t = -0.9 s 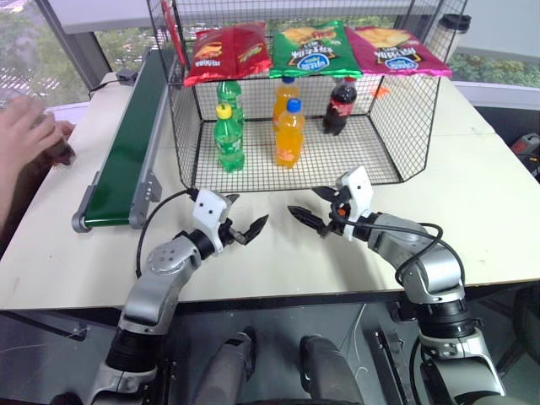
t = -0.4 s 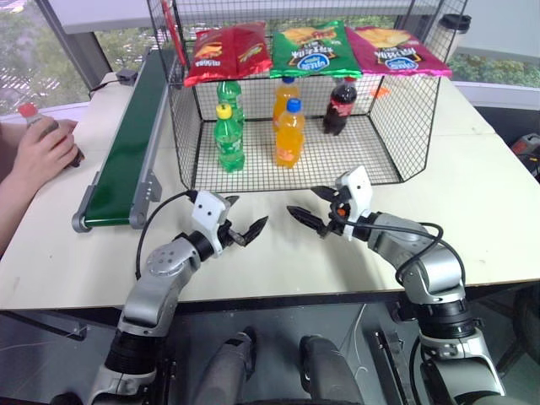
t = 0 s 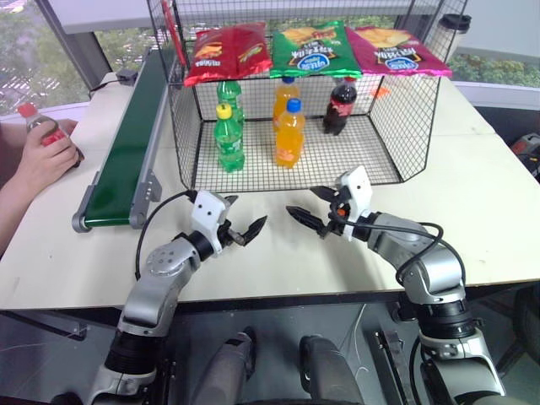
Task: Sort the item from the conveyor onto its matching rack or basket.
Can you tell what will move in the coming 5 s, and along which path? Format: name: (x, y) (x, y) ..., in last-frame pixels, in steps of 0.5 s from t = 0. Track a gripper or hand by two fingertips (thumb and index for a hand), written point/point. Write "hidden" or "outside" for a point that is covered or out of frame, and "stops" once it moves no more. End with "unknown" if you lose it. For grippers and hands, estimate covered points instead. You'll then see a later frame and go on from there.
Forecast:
cola bottle with red cap: (52, 137) (51, 136) (121, 63) (135, 65) (127, 86) (116, 111) (102, 143) (91, 151) (154, 147) (280, 197) (288, 192)
left gripper: (239, 196)/(267, 215) (239, 195)/(268, 215) (237, 195)/(265, 215) (231, 187)/(261, 206) (121, 153)/(169, 151) (84, 161)/(131, 156) (83, 173)/(128, 170) (86, 165)/(130, 160) (153, 161)/(191, 166) (278, 207)/(299, 231) (285, 202)/(307, 225)
right gripper: (285, 207)/(309, 188) (285, 208)/(309, 188) (285, 208)/(308, 188) (284, 208)/(306, 187) (278, 205)/(299, 180) (271, 204)/(289, 175) (266, 203)/(284, 172) (267, 202)/(285, 171) (270, 196)/(289, 165) (276, 177)/(296, 148) (279, 170)/(298, 148)
hand on the left: (42, 126)/(57, 123) (46, 139)/(67, 137) (113, 61)/(134, 57) (29, 75)/(50, 66) outside outside outside outside outside outside outside

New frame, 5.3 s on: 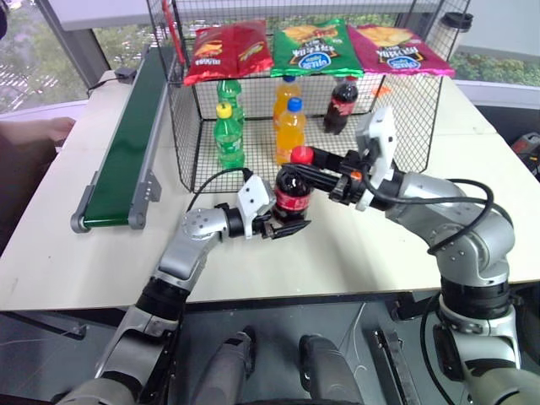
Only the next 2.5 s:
cola bottle with red cap: (293, 190) (297, 175) (326, 154) (348, 140) stops
left gripper: (289, 199)/(311, 221) (281, 179)/(303, 208) (259, 164)/(284, 193) (243, 159)/(273, 185) stops
right gripper: (281, 165)/(300, 149) (290, 149)/(310, 137) (323, 126)/(341, 120) (346, 111)/(364, 109) (344, 106)/(368, 102) (339, 100)/(372, 94)

